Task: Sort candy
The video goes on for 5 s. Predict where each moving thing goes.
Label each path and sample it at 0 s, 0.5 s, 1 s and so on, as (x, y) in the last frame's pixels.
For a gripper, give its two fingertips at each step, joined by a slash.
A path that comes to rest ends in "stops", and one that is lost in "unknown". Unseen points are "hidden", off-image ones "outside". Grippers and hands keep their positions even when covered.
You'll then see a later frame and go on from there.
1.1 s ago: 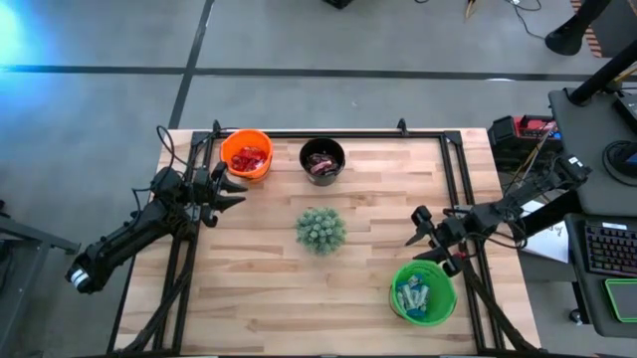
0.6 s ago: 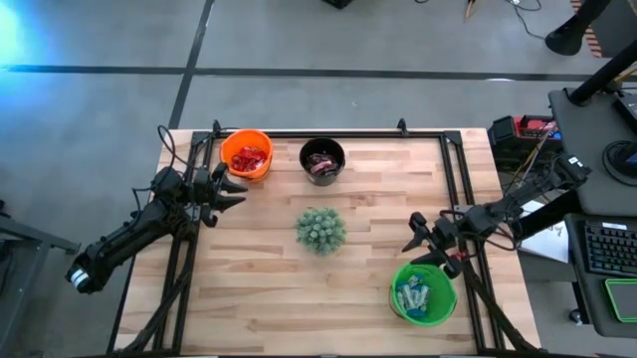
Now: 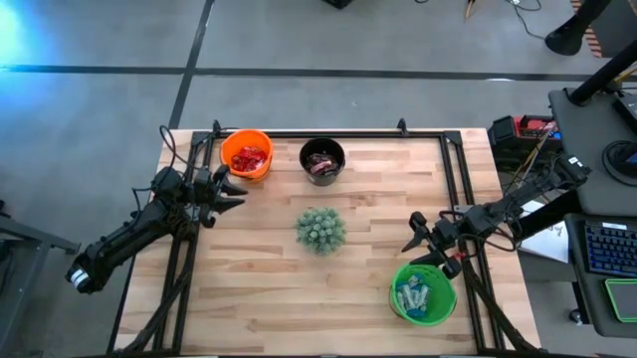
robot's left gripper: (248, 193)/(245, 200) (247, 196)/(245, 202) (247, 196)/(244, 203) (247, 196)/(244, 202) (247, 196)/(245, 202) (244, 183)/(244, 189) (234, 158)/(238, 162) stops
robot's right gripper: (409, 264)/(401, 254) (418, 258)/(410, 248) (434, 248)/(426, 237) (431, 250)/(423, 239) stops

